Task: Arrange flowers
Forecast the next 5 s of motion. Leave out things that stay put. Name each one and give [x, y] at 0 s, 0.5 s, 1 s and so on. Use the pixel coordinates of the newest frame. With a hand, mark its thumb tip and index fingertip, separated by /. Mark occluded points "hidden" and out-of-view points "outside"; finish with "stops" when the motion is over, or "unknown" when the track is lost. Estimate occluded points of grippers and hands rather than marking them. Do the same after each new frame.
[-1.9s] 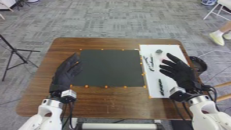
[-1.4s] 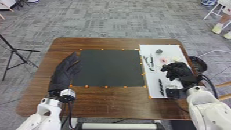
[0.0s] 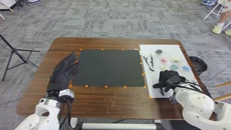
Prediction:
short leafy green sprig: [161, 87] [161, 87] [161, 87] hidden hidden hidden hidden hidden hidden [84, 78] [84, 78]
left robot hand: [80, 62]/[75, 52] [80, 62]/[75, 52] [80, 62]/[74, 52] [82, 54]/[77, 43] [86, 41]/[81, 30] [89, 30]/[84, 19] [99, 29]/[95, 18] [100, 27]/[95, 15] [100, 28]/[94, 16] [98, 28]/[92, 17] [90, 36]/[85, 25]
right robot hand: [153, 86]/[160, 79] [154, 86]/[159, 81] [156, 86]/[159, 83] [140, 78]/[143, 75] [118, 71]/[120, 68] [96, 67]/[98, 63] [85, 73]/[87, 70] [83, 75]/[85, 71] [81, 75]/[86, 71] [84, 69]/[91, 62] [109, 60]/[116, 52]

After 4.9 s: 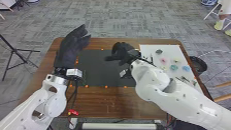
branched green sprig with buds: [187, 84] [187, 84] [187, 84] [187, 84] [187, 84] [172, 74] [144, 64] [119, 63] [110, 68] [107, 73] [104, 76]
left robot hand: [91, 35]/[85, 24] [89, 39]/[83, 29] [87, 43]/[81, 33] [84, 48]/[79, 37] [86, 48]/[79, 38] [85, 47]/[79, 36] [85, 42]/[79, 31] [95, 33]/[89, 22] [107, 30]/[102, 18] [116, 31]/[111, 19] [118, 30]/[113, 18]
right robot hand: [105, 58]/[113, 51] [133, 69]/[141, 61] [160, 79]/[170, 71] [188, 90]/[199, 82] [188, 87]/[192, 83] [176, 77]/[178, 72] [148, 67]/[151, 63] [122, 65]/[125, 61] [112, 69]/[115, 65] [106, 74]/[109, 70] [103, 77]/[105, 73]

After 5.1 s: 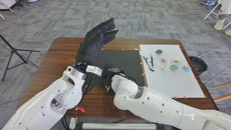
left robot hand: [118, 30]/[114, 18] [117, 29]/[112, 17] [113, 30]/[108, 17] [103, 39]/[98, 27] [94, 48]/[89, 37] [89, 51]/[84, 41] [88, 51]/[83, 42] [88, 51]/[83, 42] [85, 54]/[80, 44] [80, 57]/[74, 47] [79, 58]/[73, 49]
right robot hand: [102, 77]/[105, 73] [101, 74]/[106, 71] [102, 70]/[110, 65] [130, 66]/[139, 61] [148, 66]/[158, 60] [147, 66]/[156, 59] [146, 66]/[152, 60] [143, 68]/[146, 62] [136, 69]/[139, 64] [129, 70]/[131, 65] [130, 71]/[133, 66]

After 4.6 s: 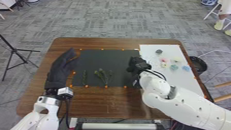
forked dark green sprig: hidden hidden hidden [139, 72] hidden hidden hidden hidden [126, 75] stops
left robot hand: [79, 58]/[73, 48] [79, 58]/[73, 49] [78, 59]/[72, 49] [78, 59]/[71, 50] [78, 59]/[71, 50] [78, 58]/[71, 50] [78, 59]/[72, 50] [78, 59]/[72, 50] [78, 59]/[72, 50] [77, 58]/[70, 50] [75, 59]/[68, 50]
right robot hand: [127, 70]/[129, 65] [130, 71]/[134, 66] [134, 72]/[139, 66] [133, 73]/[138, 67] [127, 75]/[131, 70] [122, 75]/[124, 72] [120, 75]/[122, 72] [120, 75]/[123, 71] [118, 74]/[124, 70] [116, 71]/[125, 66] [145, 62]/[152, 55]

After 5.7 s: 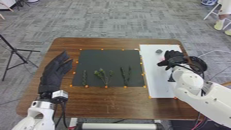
small white flower: [164, 65] [164, 65] [164, 65] hidden [115, 53] [106, 57] [91, 65] [79, 71] hidden hidden [79, 78]
left robot hand: [73, 59]/[66, 51] [74, 59]/[67, 50] [74, 59]/[67, 50] [76, 54]/[69, 45] [79, 44]/[73, 33] [83, 35]/[77, 24] [87, 28]/[81, 17] [90, 22]/[85, 11] [91, 22]/[85, 10] [92, 22]/[86, 10] [86, 21]/[78, 9]
right robot hand: [157, 64]/[165, 57] [160, 69]/[165, 63] [161, 68]/[164, 63] [150, 65]/[152, 60] [125, 60]/[126, 54] [106, 61]/[106, 55] [91, 67]/[91, 62] [78, 73]/[79, 67] [77, 75]/[78, 69] [75, 77]/[77, 70] [82, 65]/[84, 56]

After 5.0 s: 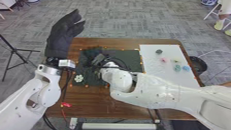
teal flower: [177, 68] hidden hidden [177, 68] hidden hidden hidden hidden hidden hidden [122, 49]
left robot hand: [85, 21]/[78, 9] [87, 41]/[81, 30] [87, 47]/[82, 37] [87, 47]/[81, 37] [87, 46]/[81, 35] [86, 43]/[81, 33] [86, 43]/[81, 32] [86, 43]/[80, 33] [85, 43]/[79, 33] [88, 39]/[83, 28] [92, 34]/[86, 24]
right robot hand: [83, 65]/[84, 55] [144, 56]/[148, 47] [168, 59]/[173, 51] [172, 68]/[177, 61] [170, 67]/[175, 60] [166, 61]/[169, 55] [167, 63]/[169, 57] [172, 71]/[174, 64] [167, 70]/[168, 63] [142, 61]/[142, 54] [122, 53]/[120, 45]

